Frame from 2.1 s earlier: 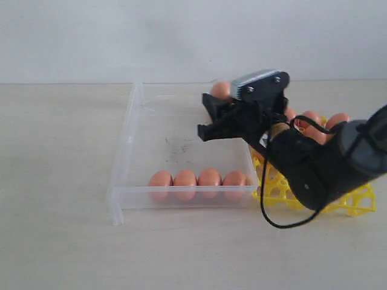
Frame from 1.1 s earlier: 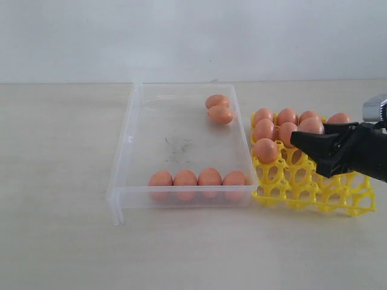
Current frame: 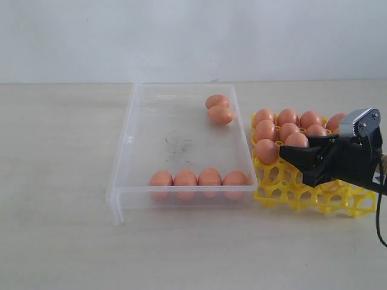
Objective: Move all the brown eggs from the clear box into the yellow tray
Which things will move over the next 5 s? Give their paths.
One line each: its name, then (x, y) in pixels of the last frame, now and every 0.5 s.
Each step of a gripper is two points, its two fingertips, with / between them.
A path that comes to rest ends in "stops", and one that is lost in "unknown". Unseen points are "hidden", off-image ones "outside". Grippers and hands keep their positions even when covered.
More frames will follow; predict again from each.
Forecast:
robot's right gripper: (282, 149)/(295, 141) (282, 151)/(295, 143) (284, 142)/(302, 131) (299, 145)/(299, 145) (280, 111)/(280, 111) (216, 94)/(226, 79) (195, 76)/(195, 76) (120, 23)/(120, 23) (258, 31)/(258, 31) (194, 78)/(202, 74) (200, 85)/(214, 74)

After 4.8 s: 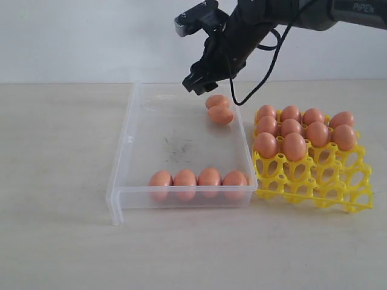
brown egg: (221, 115) (221, 115) (221, 115) (222, 115) (222, 117) (223, 118) (227, 116) (228, 118) (224, 115) (218, 105) (232, 95)
clear plastic box: (184, 147) (184, 147) (184, 147) (184, 147) (184, 147) (185, 146) (187, 144) (189, 144) (190, 144) (192, 143) (193, 143)
robot's right gripper: (196, 89)/(215, 76) (221, 125)/(236, 109) (212, 115)/(229, 97) (208, 115)/(221, 101) (207, 118)/(220, 103) (209, 124)/(226, 106) (217, 116)/(236, 98) (215, 124)/(233, 111) (209, 115)/(224, 107) (197, 107)/(212, 101) (211, 96)/(228, 90)

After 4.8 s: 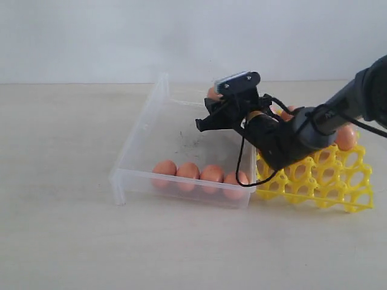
brown egg: (216, 97) (257, 93) (295, 114) (320, 148) (326, 147) (321, 148) stops
robot's right gripper: (208, 101)/(225, 95) (226, 92)/(240, 86) (302, 128)/(320, 123) (319, 149)/(339, 147) (311, 147)/(329, 146) (308, 145)/(327, 144) (303, 146)/(335, 145) (334, 128)/(358, 125) (328, 140)/(328, 140) (291, 146)/(291, 146) (201, 129)/(212, 122)

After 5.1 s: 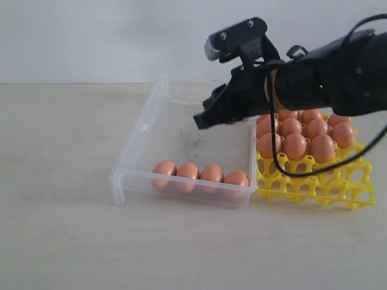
brown egg: (294, 146) (294, 146) (294, 146) (294, 146) (294, 146) (294, 146) (294, 146) (296, 146) (298, 147) (300, 147) (303, 150)
brown egg: (322, 148) (322, 148) (322, 148) (322, 148) (322, 148) (322, 148) (322, 148) (324, 149) (326, 150) (328, 152) (331, 154)
brown egg: hidden hidden (238, 103) (238, 103) (239, 104) (242, 106) (244, 106) (240, 109) (236, 112) (233, 114) (233, 117)
clear plastic box: (193, 143) (193, 143) (193, 143) (193, 143) (193, 143) (193, 143) (195, 143) (196, 142) (198, 142) stops
yellow egg tray: (311, 160) (311, 160) (311, 160) (311, 160) (311, 160) (311, 160) (311, 160) (312, 161) (314, 161) (316, 162) (318, 164)
robot's right gripper: (206, 104)/(218, 97) (209, 78)/(209, 78) (246, 27)/(246, 26) (227, 84)/(238, 77) (224, 108)/(243, 95) (224, 102)/(240, 92) (221, 101)/(250, 95) (219, 103)/(246, 103) (215, 110)/(240, 110) (219, 116)/(245, 118) (217, 115)/(243, 118)

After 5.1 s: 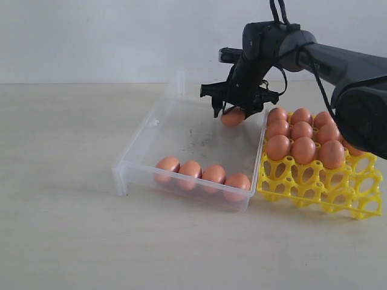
brown egg: (233, 117) (239, 120) (224, 128) (215, 120) (206, 111) hidden hidden (212, 104) (208, 101) (203, 96) (218, 95)
clear plastic box: (201, 142) (203, 142) (203, 142) (203, 142) (203, 142) (203, 142) (203, 142) (203, 141) (203, 141) (203, 140) (206, 135)
robot's right gripper: (216, 114)/(242, 116) (224, 118)/(251, 120) (209, 117)/(236, 125) (197, 118)/(219, 122) (195, 116)/(218, 121) (208, 111)/(232, 109) (215, 115)/(225, 96) (210, 112)/(217, 92) (203, 106)/(216, 96) (193, 94)/(206, 90) (214, 99)/(227, 90)

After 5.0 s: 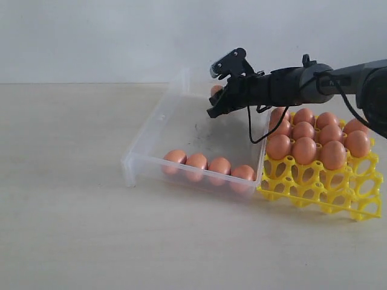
brown egg: (218, 95) hidden hidden hidden hidden hidden (334, 141) (359, 155) (370, 160) (370, 158) (368, 153)
robot's right gripper: (214, 99)/(227, 90) (233, 76)/(250, 67) (236, 36)/(254, 42) (240, 26)/(259, 16) outside (236, 18)/(254, 14) (318, 121)/(334, 121) (347, 153)/(366, 154) (360, 154)/(382, 156) (357, 157)/(378, 158) (355, 154)/(375, 155)

